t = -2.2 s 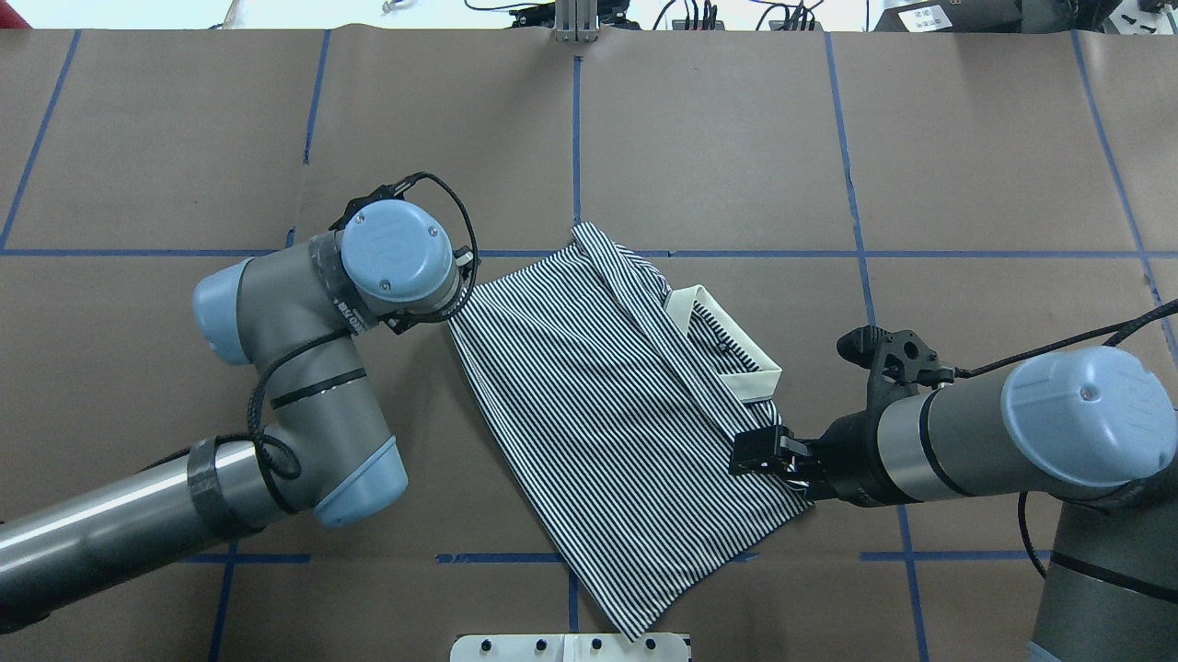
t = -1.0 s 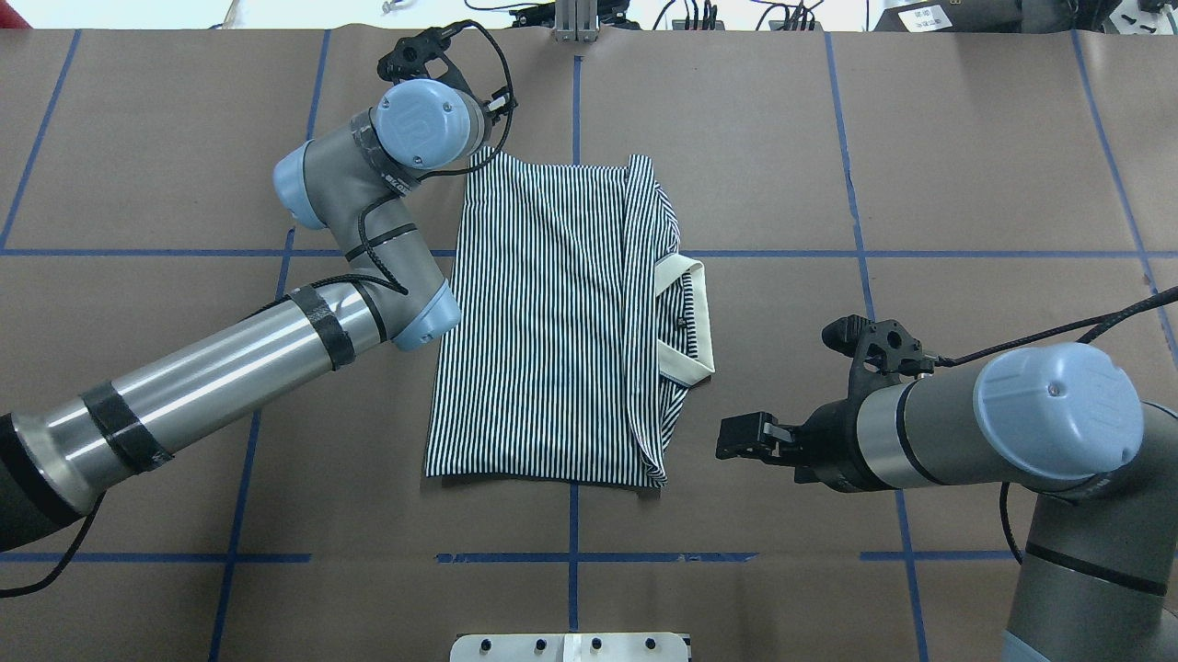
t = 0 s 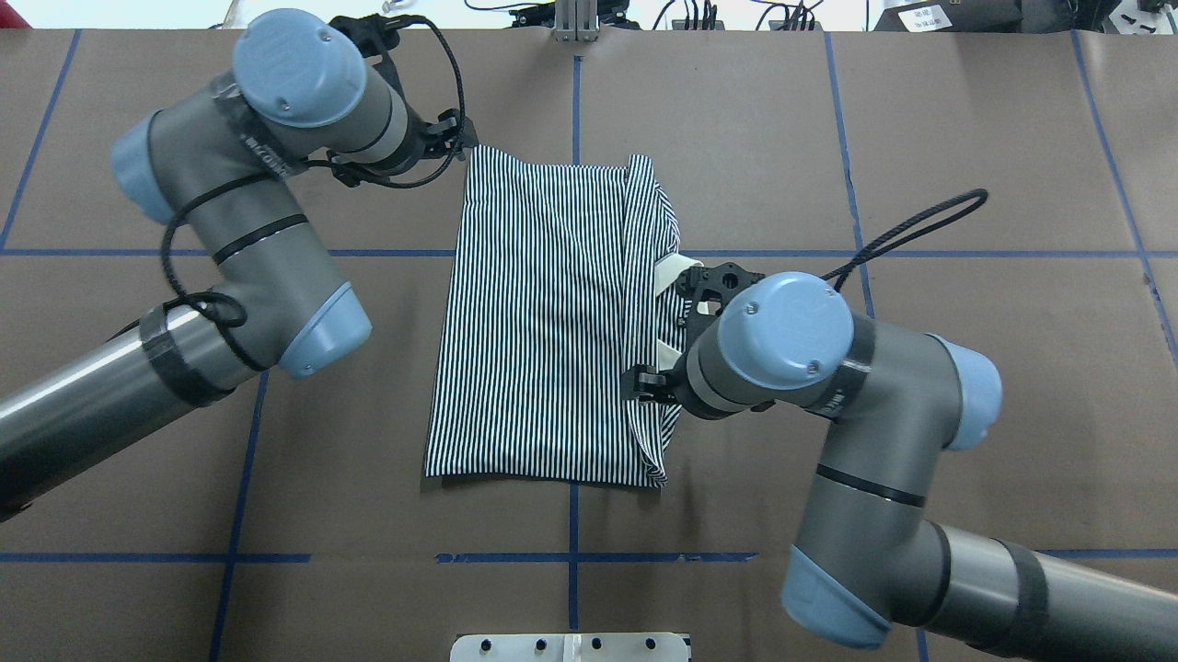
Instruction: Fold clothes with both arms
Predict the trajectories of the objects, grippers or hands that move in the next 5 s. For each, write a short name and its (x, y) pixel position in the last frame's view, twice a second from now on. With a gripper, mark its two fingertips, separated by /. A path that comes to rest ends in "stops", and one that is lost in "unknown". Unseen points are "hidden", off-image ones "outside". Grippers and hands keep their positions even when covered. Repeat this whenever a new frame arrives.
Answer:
robot's left gripper: (377, 182)/(447, 162) (351, 206)/(424, 186) (351, 209)/(424, 189) (352, 209)/(425, 188) (353, 210)/(426, 189) (359, 219)/(431, 196) stops
robot's right gripper: (634, 393)/(707, 398) (608, 401)/(679, 394) (618, 428)/(686, 415) (632, 435)/(699, 419) (664, 433)/(731, 417) (736, 435)/(805, 417) (680, 374)/(748, 355) (632, 333)/(695, 313) (639, 329)/(701, 309) (673, 314)/(734, 293) (740, 276)/(801, 251)

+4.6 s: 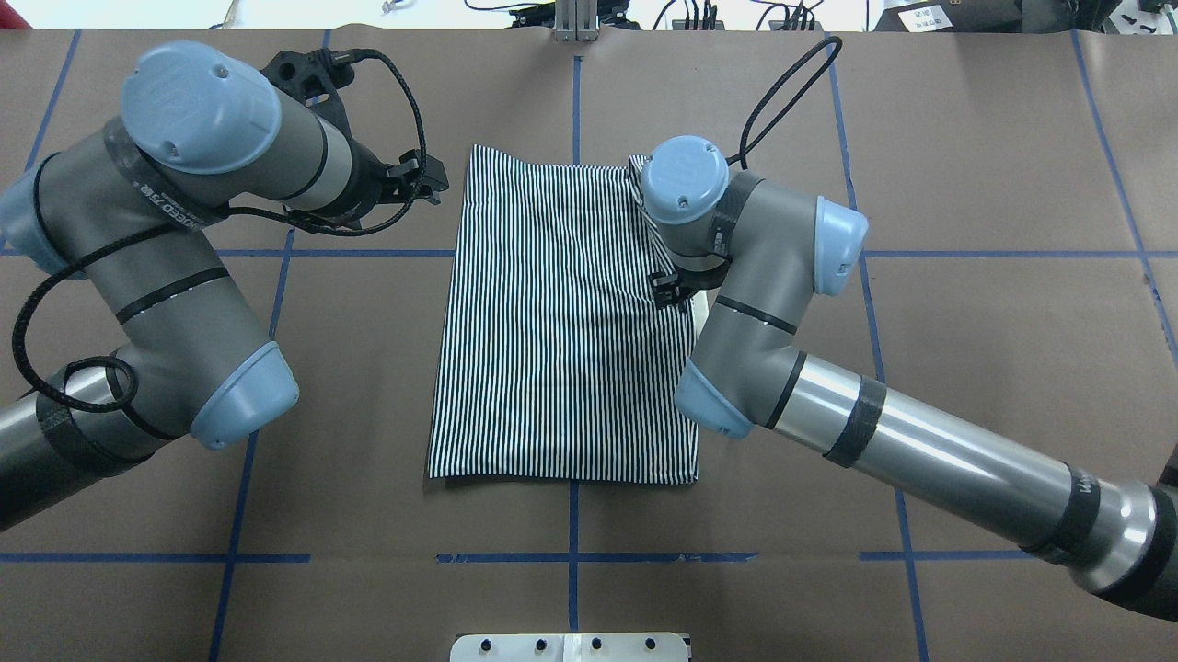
robot's left gripper: (362, 219)/(434, 197) (364, 218)/(436, 195) (366, 234)/(438, 211) (408, 361)/(475, 323) (429, 482)/(491, 438) (418, 493)/(479, 450) (413, 483)/(470, 442) (421, 475)/(461, 445) (444, 461)/(445, 460) stops
robot's right gripper: (687, 306)/(748, 284) (736, 270)/(797, 245) (687, 244)/(751, 222) (667, 284)/(737, 273) (652, 321)/(726, 318) (649, 323)/(723, 320) (648, 323)/(722, 321) (649, 324)/(723, 321) (649, 325)/(723, 322) (623, 359)/(699, 372) (605, 416)/(672, 453)

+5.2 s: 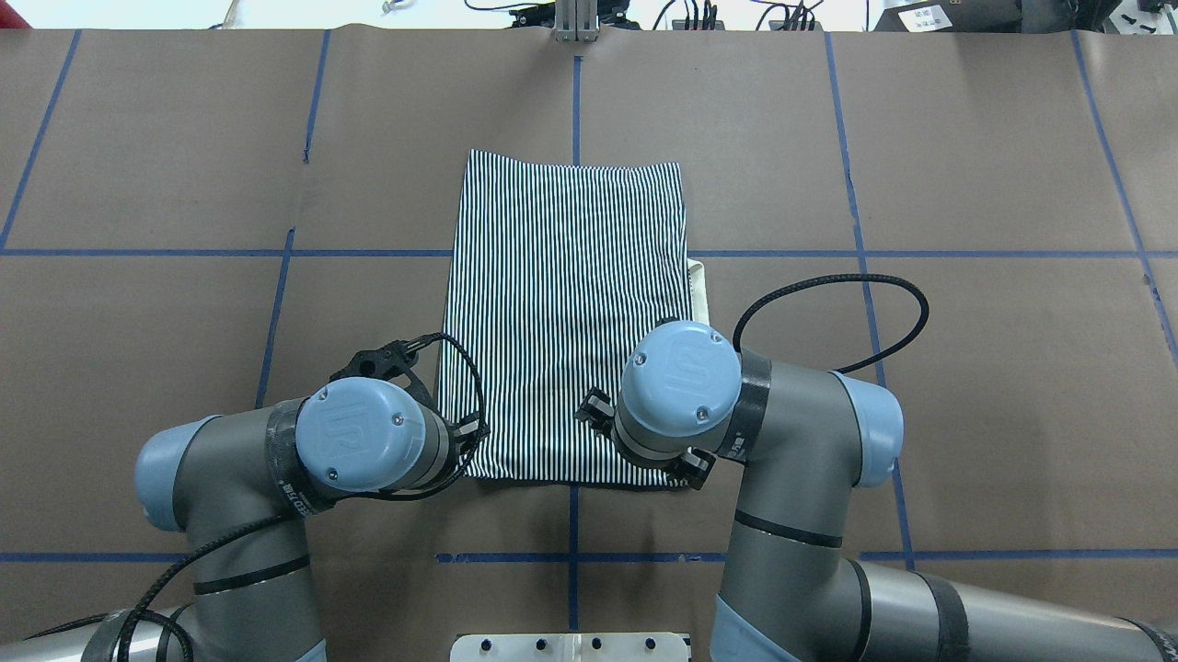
striped shirt with white collar: (569, 324) (569, 324) (569, 324) (569, 324) (569, 324) (569, 324) (569, 324) (569, 327) (564, 350) (553, 377) (545, 365)
robot's left gripper: (449, 457)/(450, 456) (449, 457)/(451, 456) (449, 457)/(451, 456) (449, 457)/(451, 456) (449, 457)/(451, 456) (450, 458)/(452, 457) (450, 458)/(452, 457) (451, 459)/(453, 458) (459, 487)/(461, 486) (461, 556)/(463, 554) (450, 495)/(452, 494)
robot's right gripper: (605, 430)/(670, 468) (605, 427)/(667, 464) (604, 425)/(664, 461) (608, 427)/(668, 463) (612, 430)/(665, 463) (618, 439)/(653, 459) (620, 442)/(634, 451) (623, 442)/(627, 444) (626, 460)/(630, 462) (621, 502)/(625, 504) (618, 443)/(623, 445)

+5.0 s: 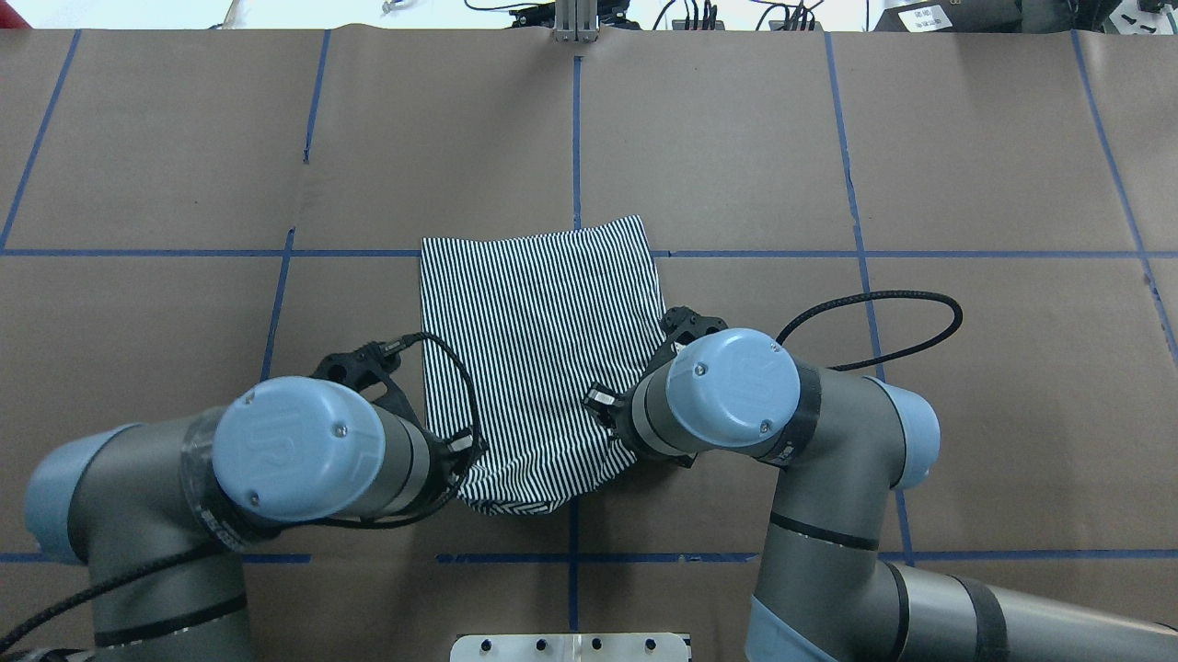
striped shirt with white collar: (545, 364) (548, 351) (549, 335) (544, 318) stops
robot's left gripper: (448, 486)/(450, 485) (433, 403)/(435, 402) (433, 374)/(435, 373) (373, 233)/(412, 209) (342, 209)/(405, 175) (344, 219)/(410, 184) (336, 223)/(403, 188) (338, 225)/(404, 189) (339, 226)/(406, 190) (318, 201)/(387, 167) (166, 124)/(247, 114)
robot's right gripper: (618, 437)/(622, 439) (604, 368)/(608, 370) (591, 325)/(595, 328) (571, 213)/(591, 226) (595, 158)/(651, 189) (562, 222)/(627, 233) (551, 271)/(615, 261) (579, 268)/(638, 247) (658, 195)/(713, 162) (726, 140)/(784, 106) (937, 134)/(999, 110)

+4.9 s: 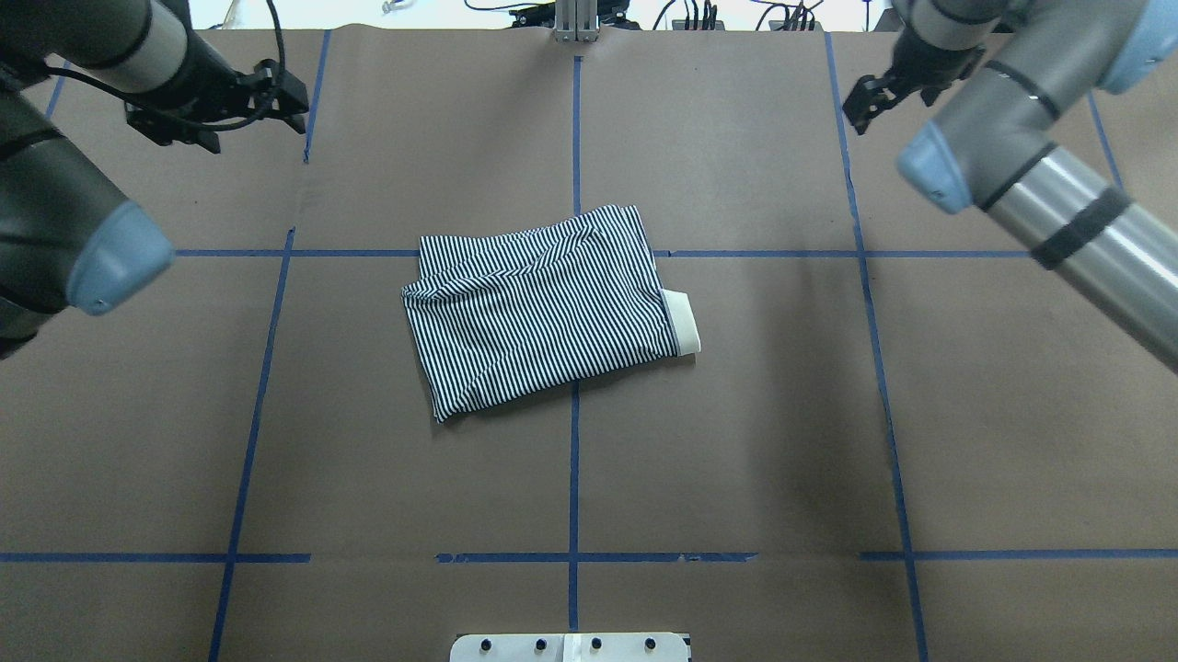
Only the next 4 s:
robot's left gripper: (216, 143)/(294, 126) outside/(45, 102) outside outside outside outside outside outside outside
robot's right gripper: (872, 131)/(934, 105) (1166, 162)/outside outside outside outside outside stops

